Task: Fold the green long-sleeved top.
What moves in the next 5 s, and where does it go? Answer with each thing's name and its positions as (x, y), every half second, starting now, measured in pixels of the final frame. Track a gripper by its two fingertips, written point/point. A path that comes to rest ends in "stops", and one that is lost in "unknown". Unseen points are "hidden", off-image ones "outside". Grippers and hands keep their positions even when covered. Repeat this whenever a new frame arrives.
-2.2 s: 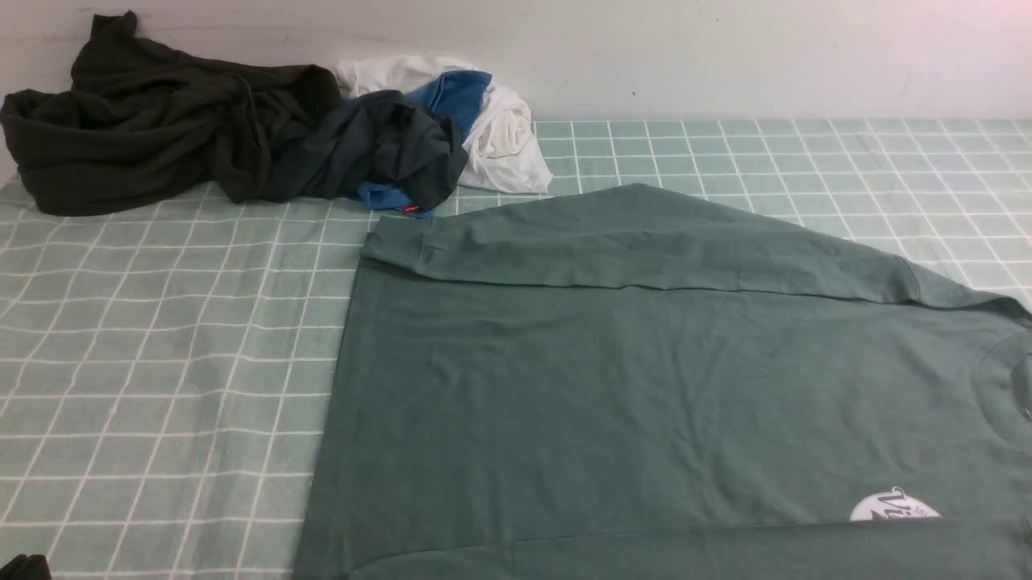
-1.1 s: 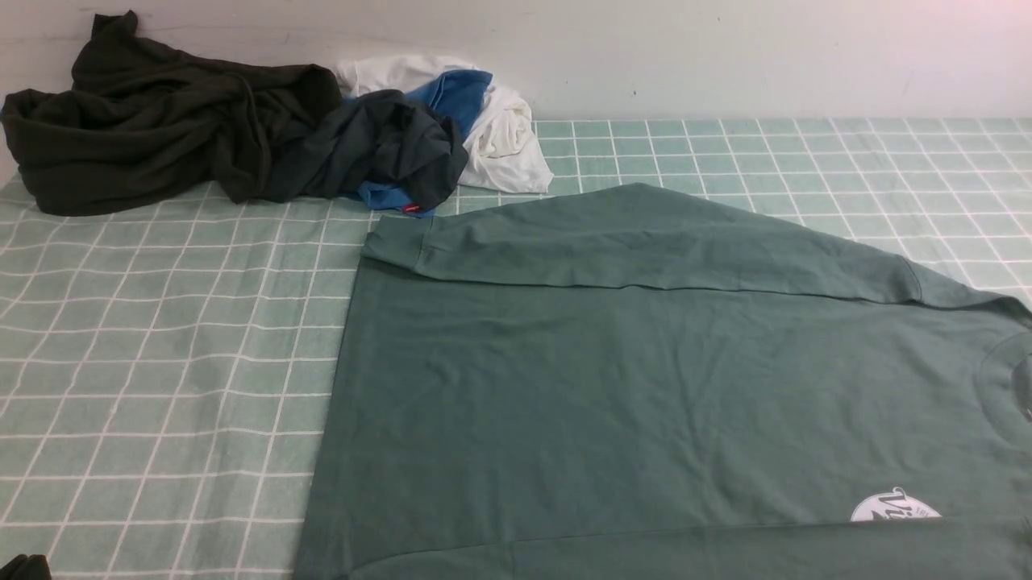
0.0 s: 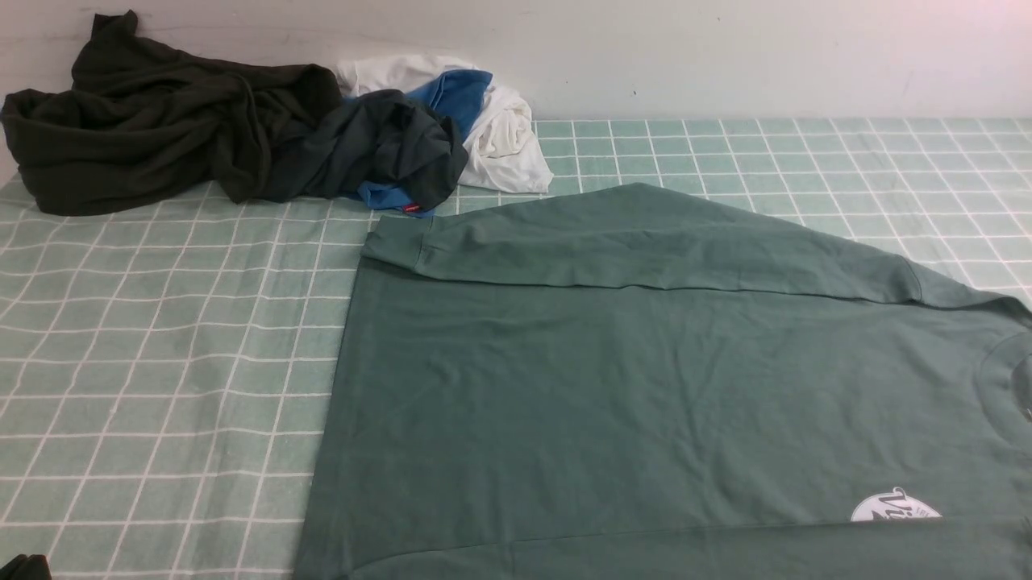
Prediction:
robot's left gripper: (37, 576)/(37, 576) (112, 578)/(112, 578) (132, 566)/(132, 566) (54, 469)/(54, 469) (237, 555)/outside (338, 570)/outside outside (438, 303)/(440, 306) (418, 314)/(423, 320) (376, 234)/(423, 254) (364, 245)/(403, 253)
robot's right gripper: outside outside outside outside outside (1019, 531)/(1019, 531) (1013, 519)/(1013, 519) (1028, 488)/(1028, 488) outside outside (997, 472)/(997, 472)

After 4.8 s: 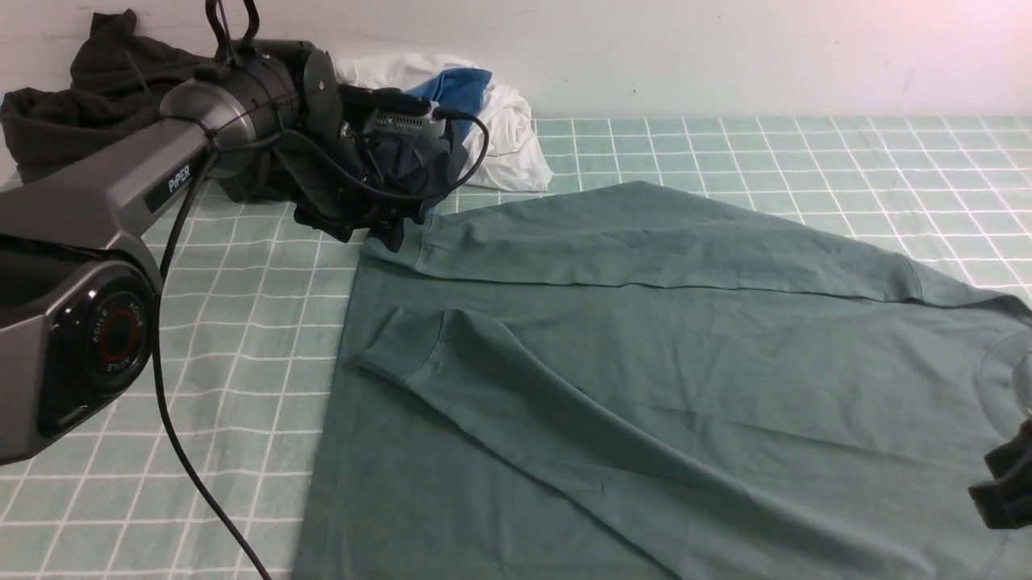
green long-sleeved top: (661, 409) (661, 409) (661, 409) (661, 415) (661, 425) (661, 429) (661, 429) (661, 429) (661, 429) (632, 446) (632, 446)
robot's left gripper: (358, 235)/(400, 244) (374, 252)/(401, 257) (386, 247)/(391, 248) (392, 210)/(395, 211) (357, 463)/(361, 465) (325, 518)/(360, 547) outside outside outside outside outside
robot's right gripper: (1007, 470)/(1007, 470) (994, 472)/(994, 472) (991, 466)/(991, 466) (974, 482)/(974, 482) (994, 503)/(994, 503) (1021, 556)/(1021, 556) outside/(1001, 578) outside outside outside outside

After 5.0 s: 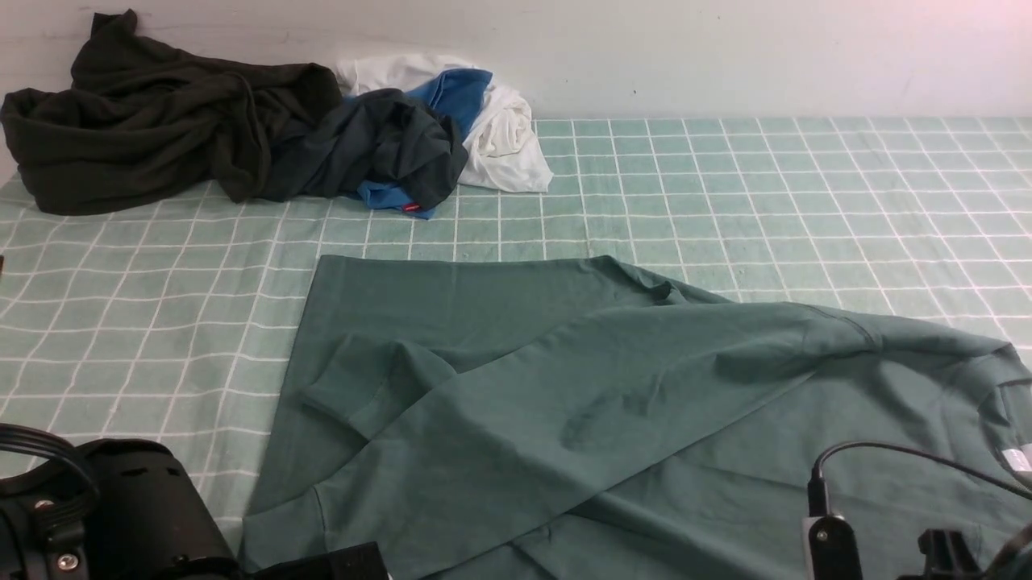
green long-sleeved top: (632, 446) (632, 446) (631, 443) (628, 425) (615, 383) (618, 353) (626, 353) stops
robot's left gripper: outside outside outside outside (258, 325)/(259, 326) (297, 230)/(299, 231) (324, 220)/(343, 237) (308, 225)/(334, 239) (333, 248)/(333, 248) (342, 418)/(342, 418) (345, 428)/(345, 428)
robot's right gripper: outside outside outside outside (874, 343)/(875, 341) (786, 269)/(787, 267) (762, 246)/(791, 228) (646, 311)/(675, 296) (811, 162)/(852, 149) (1013, 280)/outside (987, 388)/outside

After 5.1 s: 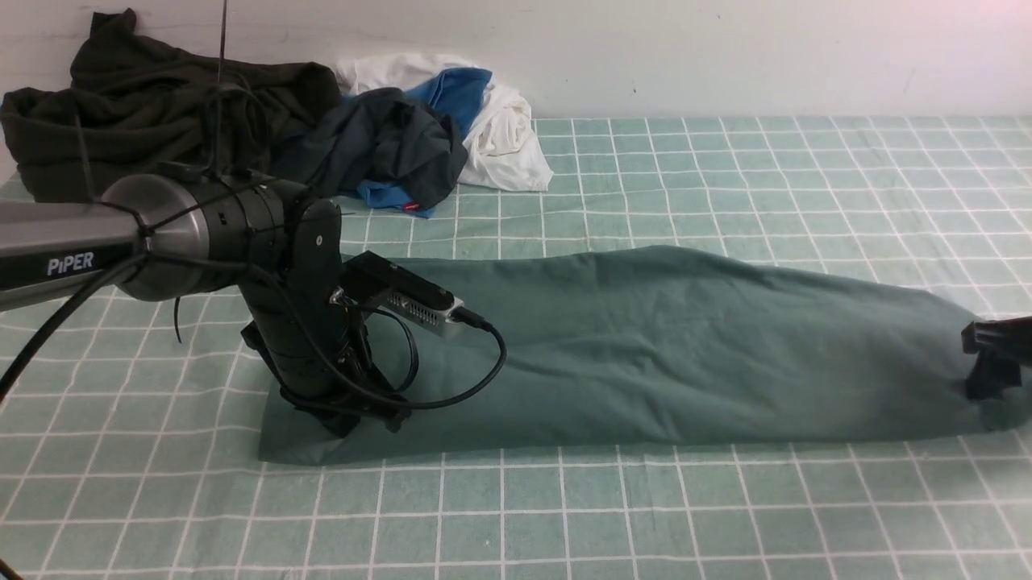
green long-sleeved top: (629, 353) (635, 351) (669, 333) (545, 358) (532, 362) stops
robot's left gripper: (345, 428)/(345, 428) (336, 422)/(336, 422) (227, 271)/(227, 271) (43, 263)/(43, 263) outside outside outside stops
robot's right gripper: (978, 393)/outside (1016, 384)/(1020, 384) (963, 103)/(967, 102) (417, 260)/(420, 258) (335, 310)/(378, 278) (436, 320)/(475, 293) (428, 298)/(467, 272) (600, 164)/(643, 131) (926, 278)/(926, 278) (1027, 272)/(1027, 272) outside

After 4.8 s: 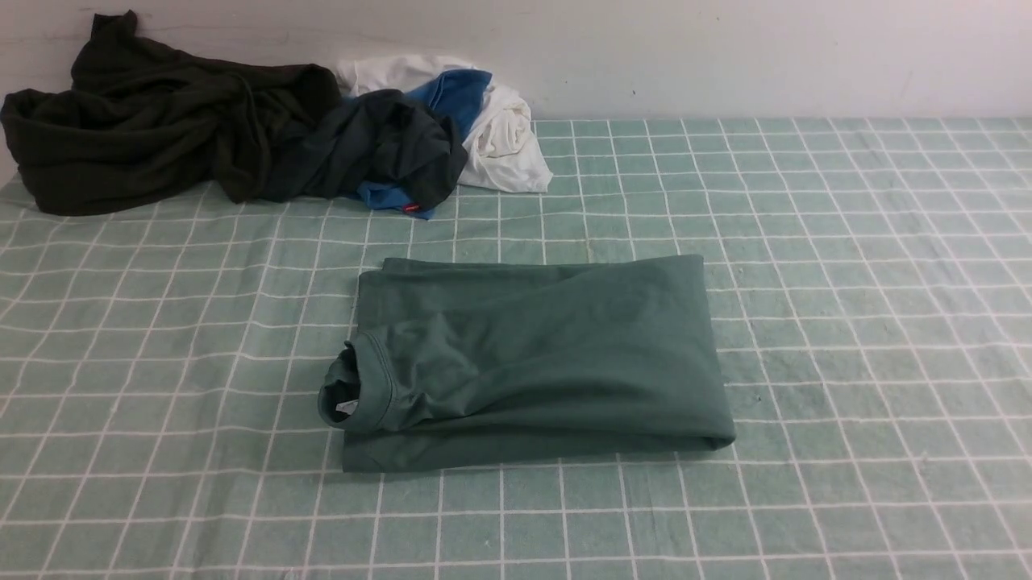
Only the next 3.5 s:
robot's left gripper: outside outside outside outside outside (1, 546)/(2, 546) (18, 575)/(18, 575) (18, 576)/(18, 576)

